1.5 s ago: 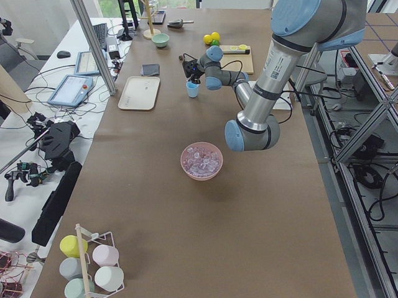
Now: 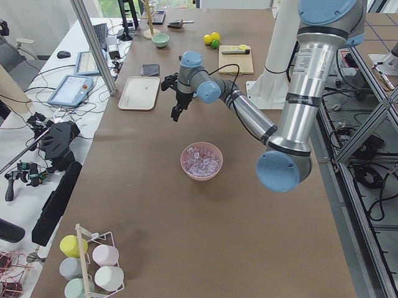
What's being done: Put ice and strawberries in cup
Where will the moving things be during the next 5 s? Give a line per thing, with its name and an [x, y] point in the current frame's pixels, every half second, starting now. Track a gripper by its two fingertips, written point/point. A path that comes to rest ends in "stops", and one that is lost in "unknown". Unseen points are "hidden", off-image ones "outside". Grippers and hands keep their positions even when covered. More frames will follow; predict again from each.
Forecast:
small dark red strawberry: [181, 58] [181, 58] [181, 58] [181, 58] [181, 58] [181, 58] [181, 58] [181, 58] [177, 55] [182, 61] [188, 71]
robot's left gripper: [177, 119]/[185, 108] [165, 161]/[178, 148] [170, 178]/[182, 162] [171, 179]/[183, 163] [171, 179]/[183, 163] [172, 181]/[185, 165] [172, 182]/[185, 166] stops
robot's right gripper: [195, 6]/[195, 1] [188, 16]/[188, 11] [182, 32]/[184, 26] [182, 48]/[184, 42] [181, 57]/[184, 50] [180, 62]/[182, 56] [181, 63]/[182, 58] [180, 61]/[181, 58] [175, 56]/[176, 54] [182, 62]/[182, 60] [191, 75]/[192, 72]

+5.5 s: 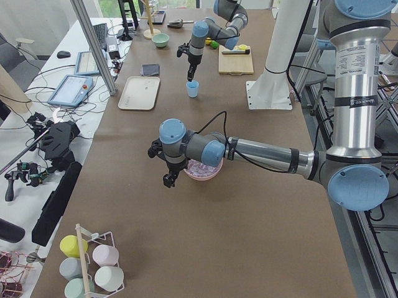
robot's left gripper: [173, 185]/[185, 169] [173, 185]/[185, 169] [173, 187]/[185, 171] [174, 190]/[185, 173] [175, 192]/[187, 175] [176, 193]/[188, 176] [178, 194]/[189, 177] [179, 195]/[190, 178] [180, 195]/[191, 178] [181, 197]/[192, 179] [182, 198]/[193, 181]
robot's right gripper: [191, 83]/[192, 80] [191, 85]/[193, 80] [183, 77]/[187, 71] [178, 47]/[180, 42] [184, 19]/[182, 14] [197, 9]/[195, 4] [202, 9]/[201, 3] stops

